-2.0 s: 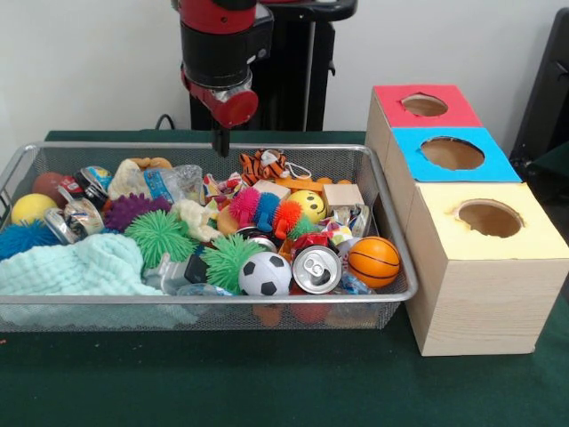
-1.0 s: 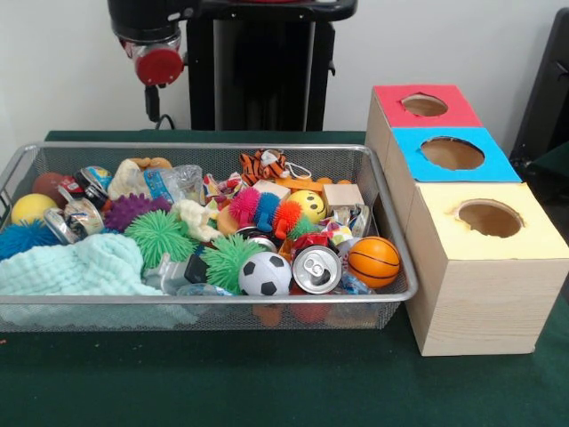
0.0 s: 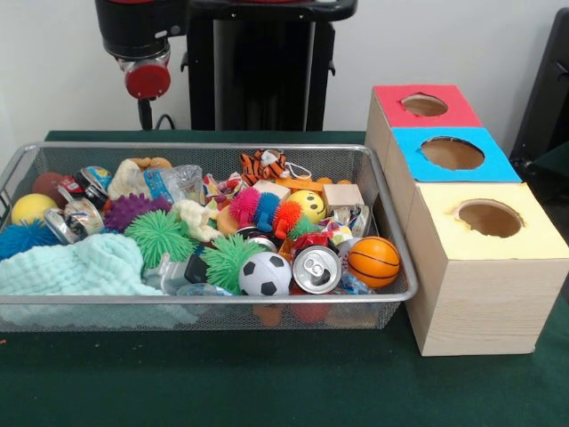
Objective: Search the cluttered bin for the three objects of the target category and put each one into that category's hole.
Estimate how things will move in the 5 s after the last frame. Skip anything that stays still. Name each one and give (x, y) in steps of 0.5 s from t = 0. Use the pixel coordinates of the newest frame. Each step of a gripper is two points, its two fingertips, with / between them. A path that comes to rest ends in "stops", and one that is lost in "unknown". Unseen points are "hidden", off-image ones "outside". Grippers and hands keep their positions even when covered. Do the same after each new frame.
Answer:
gripper: (141, 121)/(141, 121) (148, 126)/(148, 126) (152, 138)/(152, 138) (167, 143)/(167, 143) (176, 139)/(176, 139) (183, 139)/(183, 139) (195, 135)/(195, 135) (219, 120)/(219, 120) (257, 102)/(257, 102) (295, 86)/(295, 86) (340, 79)/(331, 75)

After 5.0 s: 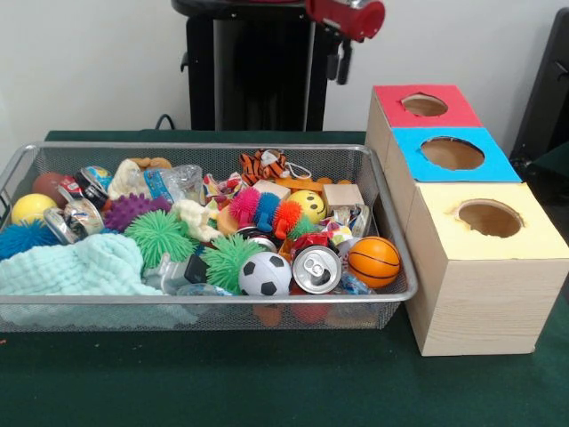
gripper: (338, 78)/(332, 75) (348, 79)/(328, 68) (309, 82)/(293, 71) (251, 92)/(241, 79) (253, 111)/(242, 97) (264, 121)/(252, 108) (266, 113)/(255, 100) (271, 117)/(260, 105) (262, 138)/(251, 125) (254, 153)/(242, 140) (255, 161)/(242, 148)

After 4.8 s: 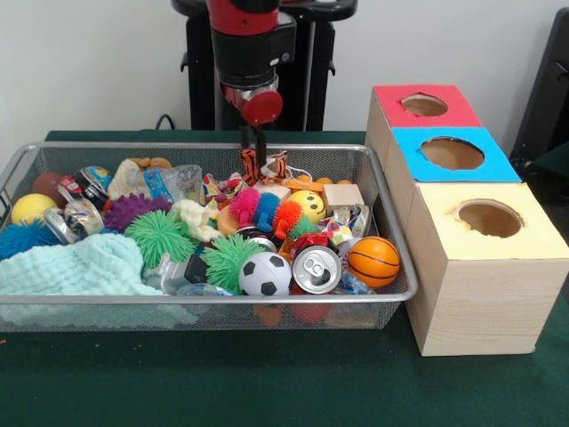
gripper: (254, 155)/(242, 141) (252, 164)/(239, 150) (233, 172)/(220, 158) (230, 170)/(217, 156) (227, 170)/(214, 156) (222, 169)/(208, 155) (226, 169)/(212, 155) (221, 166)/(207, 153) (199, 163)/(187, 149) (164, 165)/(153, 151) (146, 175)/(136, 161)

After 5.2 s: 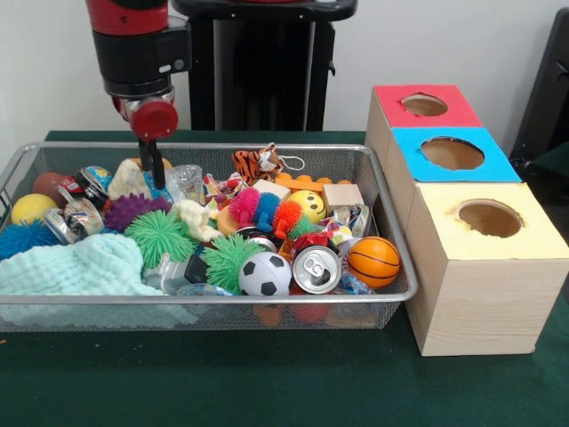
gripper: (154, 182)/(143, 168) (169, 197)/(157, 184) (199, 196)/(185, 183) (227, 185)/(210, 173) (251, 177)/(233, 166) (259, 166)/(241, 155) (251, 151)/(234, 140) (234, 154)/(219, 142) (232, 157)/(218, 145) stops

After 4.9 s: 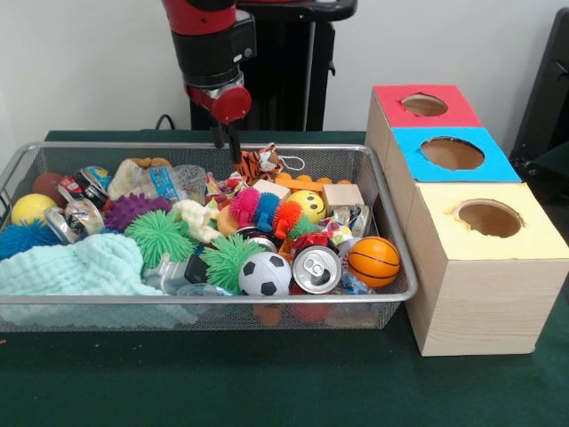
clear plastic bottle with blue label: (172, 183) (172, 183) (172, 183) (165, 183) (161, 182) (165, 182) (163, 174) (163, 180) (164, 151) (194, 101) (226, 70)
gripper: (231, 157)/(217, 146) (227, 159)/(212, 148) (222, 165)/(206, 154) (204, 173)/(189, 162) (191, 178)/(176, 167) (195, 184)/(180, 174) (192, 182)/(191, 181) (189, 181)/(189, 181) (186, 160)/(186, 160) (217, 112)/(217, 112) (246, 77)/(246, 77)

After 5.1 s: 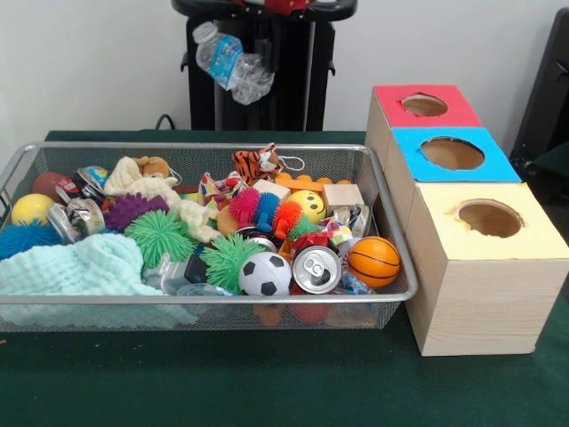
clear plastic bottle with blue label: (233, 64) (267, 54) (306, 49) (337, 41) (367, 47) (376, 59) (375, 72) (392, 62) (418, 44) (409, 53) (394, 77)
gripper: (259, 68)/(259, 68) (293, 57)/(293, 57) (329, 52)/(329, 52) (360, 43)/(360, 43) (389, 48)/(389, 48) (397, 63)/(397, 63) (395, 78)/(395, 78) (411, 68)/(411, 68) (443, 42)/(443, 42) (437, 58)/(437, 58) (416, 82)/(416, 82)

